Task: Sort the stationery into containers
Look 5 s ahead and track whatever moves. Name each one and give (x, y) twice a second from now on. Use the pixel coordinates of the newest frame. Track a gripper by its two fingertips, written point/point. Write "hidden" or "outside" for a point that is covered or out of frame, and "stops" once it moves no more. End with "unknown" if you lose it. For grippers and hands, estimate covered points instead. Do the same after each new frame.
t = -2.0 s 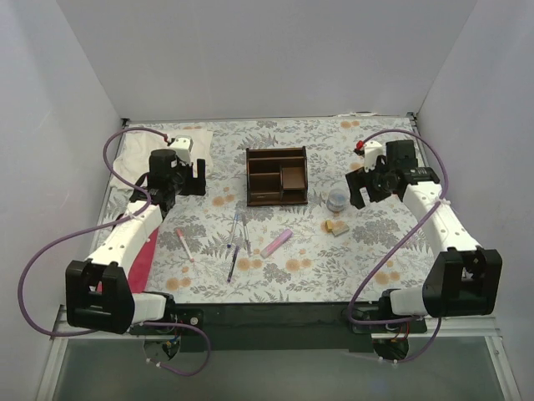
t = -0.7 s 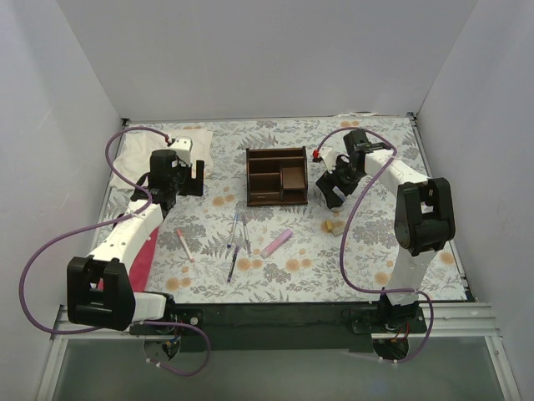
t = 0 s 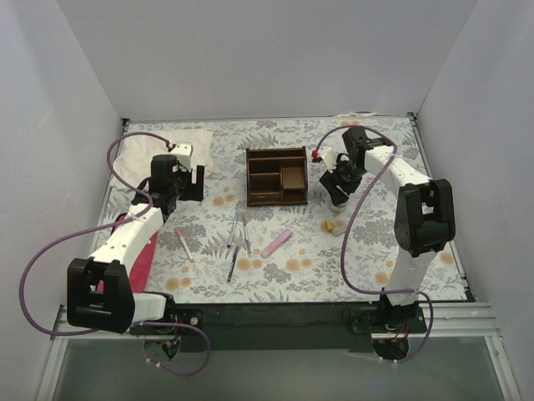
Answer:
clear round plastic tub: (337, 198) (318, 165) (299, 171) (293, 174) stops
robot's left gripper: (176, 184)/(201, 188) (176, 189)/(201, 192) (174, 186)/(200, 189) (172, 187)/(198, 190) (171, 187)/(197, 190) (170, 188)/(196, 190) (170, 187)/(196, 189) (168, 185)/(194, 187) (194, 200)/(216, 202) (216, 225)/(227, 227) (222, 223)/(234, 224)
robot's right gripper: (334, 204)/(342, 192) (317, 168)/(322, 150) (300, 174)/(302, 157) (293, 176)/(294, 159) (291, 180)/(292, 163) (292, 184)/(293, 161) (292, 173)/(295, 147) (334, 190)/(345, 172) (329, 214)/(341, 208) (325, 210)/(338, 202) (325, 208)/(338, 200)

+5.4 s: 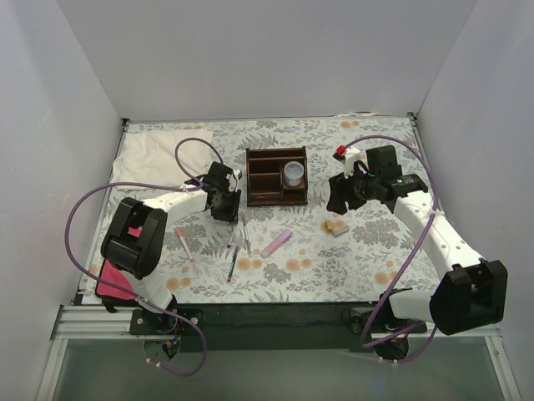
blue-capped white pen: (233, 230) (228, 210) (223, 187) (240, 164) (255, 146) (260, 146) (260, 155) (255, 163) stops
robot's left gripper: (231, 221)/(238, 222) (232, 221)/(235, 222) (221, 190)/(225, 191) (242, 145)/(245, 146) (256, 137)/(259, 139) (261, 139)/(264, 141) (260, 148)/(264, 149) (256, 146)/(265, 152) (225, 115)/(243, 122) (227, 218)/(236, 219) (229, 239)/(242, 241)
robot's right gripper: (327, 207)/(341, 198) (329, 206)/(343, 197) (333, 204)/(347, 195) (336, 189)/(351, 179) (343, 188)/(362, 176) (350, 186)/(370, 173) (351, 186)/(371, 173) (351, 186)/(371, 173) (345, 187)/(365, 174) (334, 190)/(351, 178) (334, 198)/(352, 187)

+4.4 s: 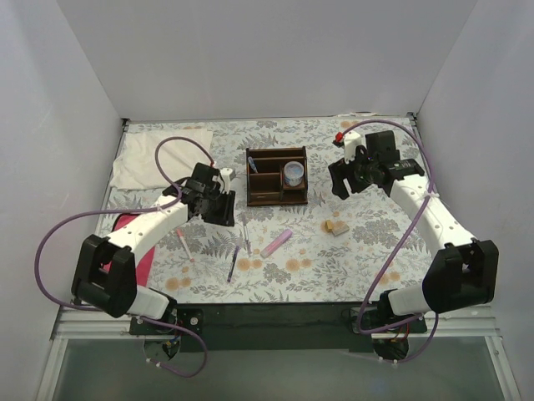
dark purple pen: (233, 264) (233, 264) (233, 264) (233, 264) (234, 250) (252, 191) (269, 150) (271, 142) (267, 150) (263, 159) (262, 162)
robot's left gripper: (226, 222)/(235, 224) (230, 239)/(242, 242) (229, 247)/(240, 249) (237, 247)/(243, 248) (239, 241)/(242, 242) (259, 172)/(262, 174) (279, 127)/(282, 128) (272, 121)/(275, 122) (266, 135)/(269, 135) (259, 140)/(262, 141) (248, 140)/(265, 143)
robot's right gripper: (333, 191)/(351, 179) (334, 199)/(352, 187) (334, 201)/(352, 189) (333, 201)/(351, 189) (333, 199)/(352, 188) (333, 189)/(351, 177) (336, 185)/(355, 173) stops

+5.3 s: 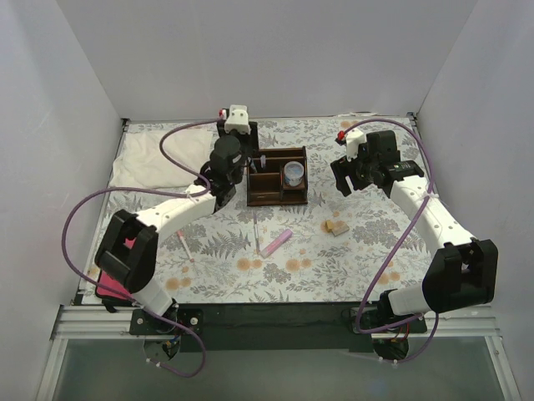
lavender-capped white pen: (256, 233) (256, 233) (256, 233) (256, 233) (258, 233) (261, 233) (269, 214) (279, 152) (274, 143) (272, 139) (275, 147)
robot's left gripper: (236, 125)/(253, 126) (241, 185)/(252, 186) (247, 213)/(250, 213) (248, 228)/(261, 228) (253, 227)/(262, 227) (260, 226)/(263, 226) (272, 209)/(274, 210) (278, 149)/(281, 151) (270, 131)/(272, 132) (270, 135)/(273, 136) (274, 145)/(277, 146)
robot's right gripper: (338, 186)/(357, 174) (335, 189)/(354, 177) (336, 199)/(355, 187) (334, 203)/(353, 192) (333, 205)/(352, 195) (335, 204)/(355, 194) (334, 194)/(354, 183) (337, 187)/(357, 175) (340, 185)/(360, 174) stops

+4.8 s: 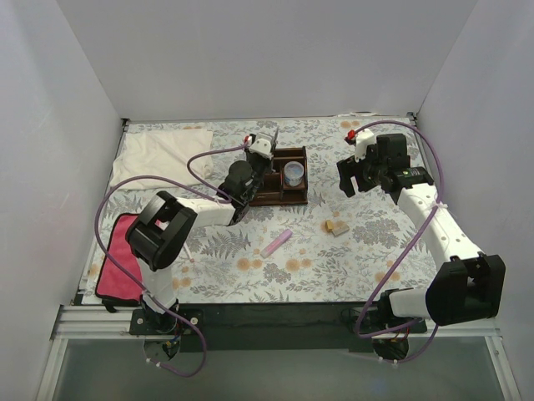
lavender-capped white pen: (275, 145) (276, 154) (276, 165) stops
orange-capped white marker: (184, 245) (184, 245) (184, 245) (184, 245) (184, 245) (184, 245) (186, 244) (192, 236) (241, 166) (272, 137) (269, 150)
robot's left gripper: (273, 142)/(276, 143) (275, 143)/(281, 145) (268, 135)/(280, 140) (167, 156)/(181, 152) (165, 211)/(176, 206) (179, 242)/(193, 235) (181, 244)/(189, 239) (189, 227)/(192, 225) (239, 140)/(242, 140) (277, 134)/(280, 135) (266, 145)/(269, 147)
robot's right gripper: (341, 185)/(362, 174) (342, 186)/(363, 175) (342, 187)/(362, 176) (337, 191)/(356, 180) (335, 192)/(355, 181) (334, 198)/(353, 188) (333, 199)/(352, 189) (332, 199)/(351, 190) (335, 192)/(355, 182) (341, 197)/(362, 186) (343, 205)/(364, 195)

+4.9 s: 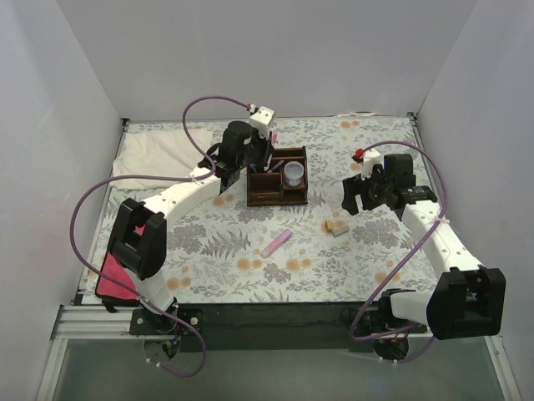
orange-capped white marker: (270, 152) (265, 143) (265, 143) (264, 150) (263, 159) (271, 170) (271, 170) (271, 170) (271, 170) (271, 170) hidden
pink highlighter: (276, 243) (276, 243) (276, 243) (276, 243) (276, 243) (276, 243) (276, 243) (277, 243) (278, 243) (279, 232) (279, 210)
robot's left gripper: (270, 147)/(273, 148) (264, 137)/(267, 138) (264, 138)/(267, 139) (263, 148)/(266, 150) (260, 149)/(267, 151) (254, 136)/(267, 141) (261, 175)/(275, 190) (268, 225)/(277, 241) (272, 226)/(282, 241) (282, 232)/(291, 245) (282, 226)/(286, 231)
robot's right gripper: (343, 204)/(364, 194) (344, 204)/(365, 194) (345, 204)/(366, 195) (344, 205)/(365, 196) (344, 206)/(365, 197) (342, 206)/(362, 197) (338, 208)/(357, 199) (337, 218)/(357, 209) (338, 222)/(359, 213) stops

